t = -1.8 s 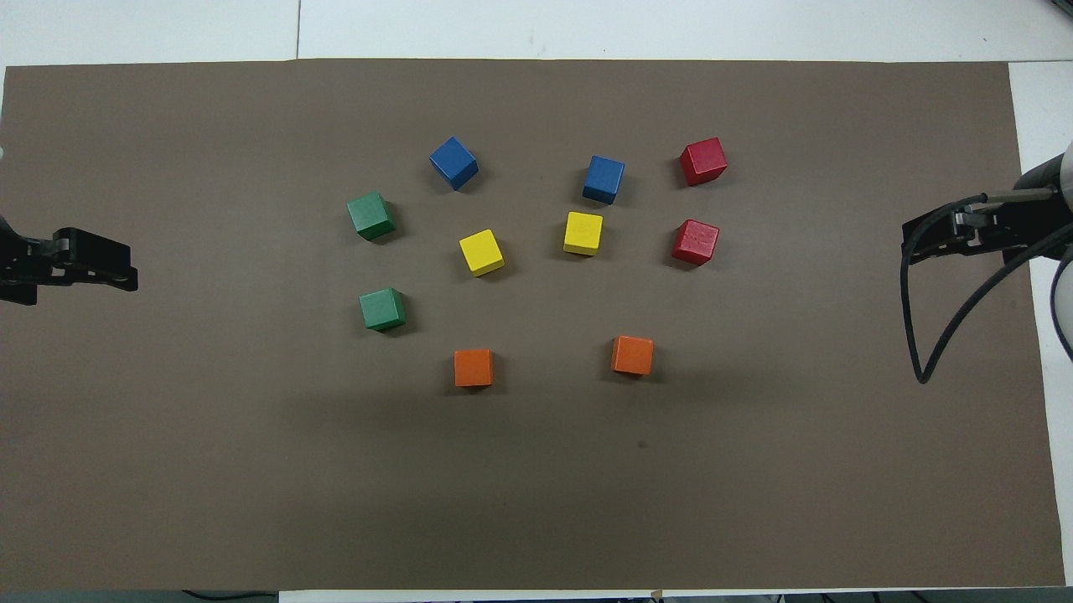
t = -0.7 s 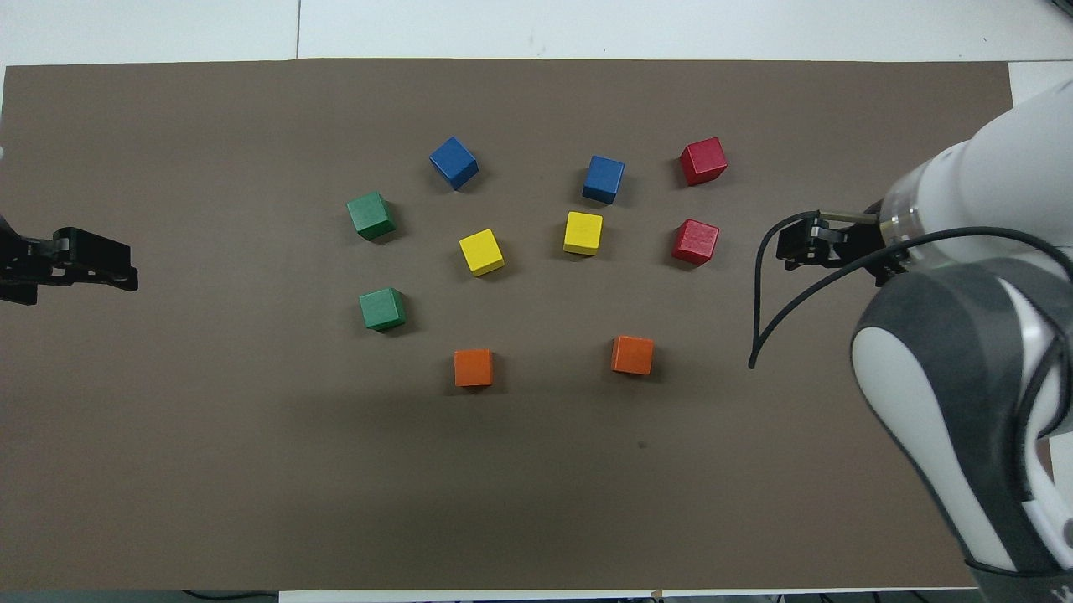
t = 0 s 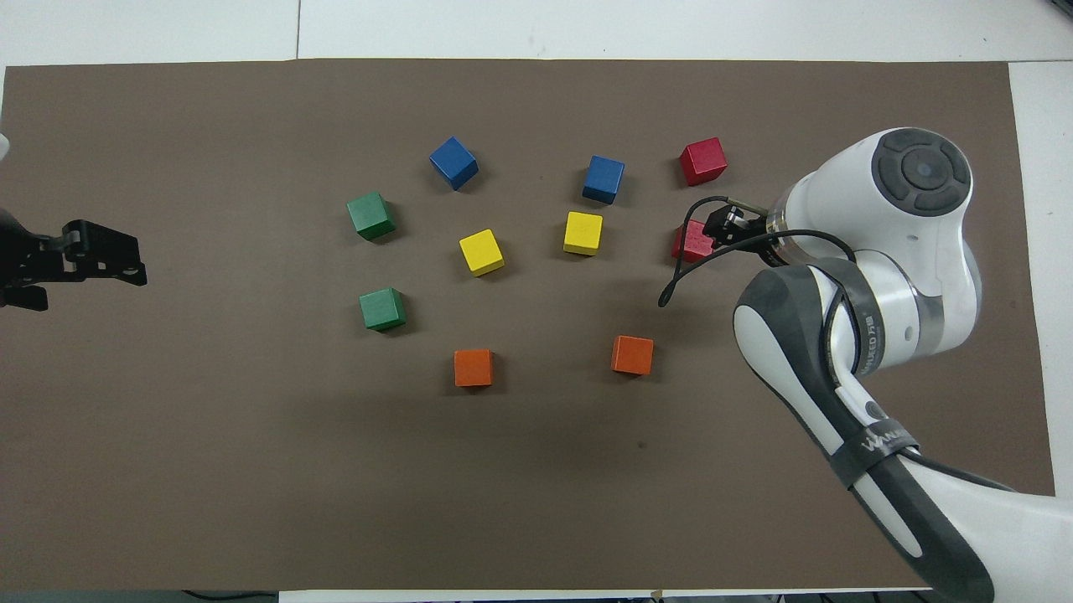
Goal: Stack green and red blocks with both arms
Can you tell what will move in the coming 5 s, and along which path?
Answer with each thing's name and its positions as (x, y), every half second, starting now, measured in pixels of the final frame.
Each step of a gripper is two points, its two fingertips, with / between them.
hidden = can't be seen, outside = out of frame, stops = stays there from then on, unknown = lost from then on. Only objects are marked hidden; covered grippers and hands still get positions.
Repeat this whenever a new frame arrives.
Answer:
green block: (382, 310) (382, 310) (382, 310) (382, 310) (335, 299) (224, 291) (173, 294) (188, 299) (199, 303) stops
red block: (696, 241) (696, 241) (696, 241) (696, 241) (696, 241) (696, 241) (712, 241) (779, 241) (826, 240) (823, 238) hidden
robot's left gripper: (133, 275)/(38, 299) (303, 268)/(229, 289) (382, 294)/(322, 312) (418, 307)/(361, 322) (393, 305)/(360, 314) (216, 294)/(179, 298) (201, 303)/(166, 305) (217, 302)/(168, 306) (270, 204)/(207, 225) (385, 183)/(328, 205) (394, 196)/(342, 217)
robot's right gripper: (779, 271)/(718, 242) (760, 264)/(703, 235) (726, 259)/(672, 235) (719, 255)/(667, 233) (722, 250)/(670, 227) (709, 253)/(671, 236) (713, 249)/(682, 238) (824, 234)/(789, 233) (832, 242)/(799, 243) (844, 241)/(790, 242) (843, 204)/(777, 211)

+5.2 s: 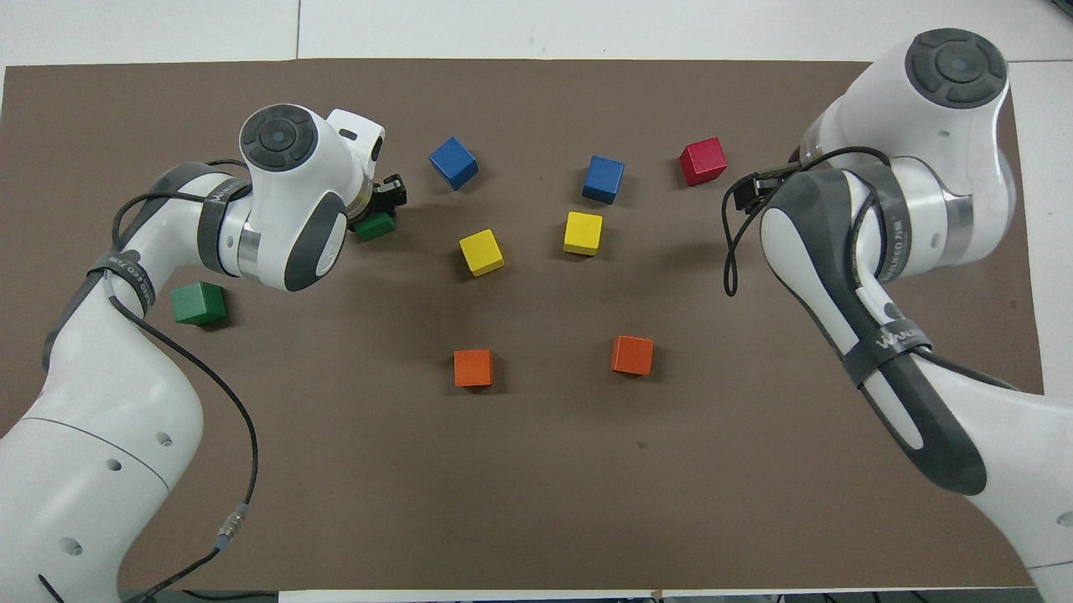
green block: (371, 214) (297, 224) (203, 234) (206, 230) (208, 238) (159, 267) (163, 286) (168, 286) (170, 293) stops
red block: (702, 161) (702, 161) hidden hidden hidden hidden hidden hidden hidden hidden (843, 224)
robot's left gripper: (387, 207)/(350, 223) (318, 214)/(284, 225) (225, 228)/(188, 234) (225, 222)/(191, 228) (228, 227)/(194, 233) (181, 257)/(143, 260) (188, 279)/(153, 284) (191, 278)/(156, 283) (192, 286)/(157, 291) (193, 287)/(158, 292) (201, 284)/(147, 292)
robot's right gripper: (813, 196)/(747, 206) (758, 165)/(698, 179) (729, 153)/(672, 168) (730, 152)/(674, 167) (720, 155)/(673, 166) (713, 158)/(678, 166) (715, 159)/(683, 166) (820, 175)/(784, 181) (861, 225)/(825, 227) stops

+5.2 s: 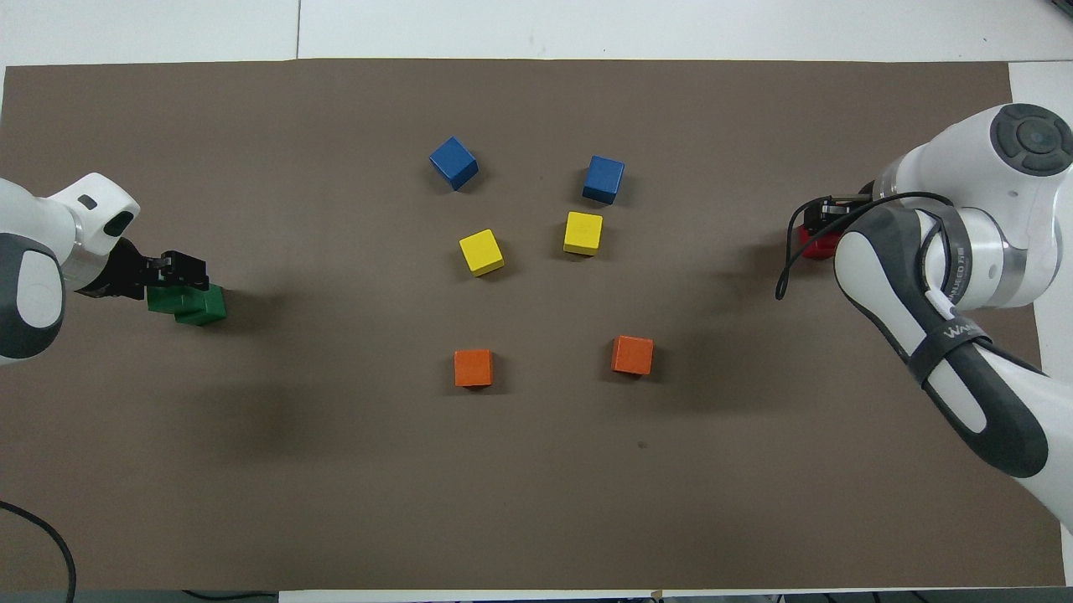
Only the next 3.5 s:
robot's left gripper: (199, 281)/(139, 290) (122, 264)/(45, 273) (121, 269)/(33, 271) (113, 265)/(24, 270) (102, 270)/(12, 277) (100, 271)/(10, 278) (112, 269)/(22, 275) (121, 268)/(30, 272)
robot's right gripper: (860, 232)/(812, 229) (875, 233)/(810, 230) (952, 222)/(866, 225) (991, 279)/(895, 283) (996, 286)/(901, 289) stops

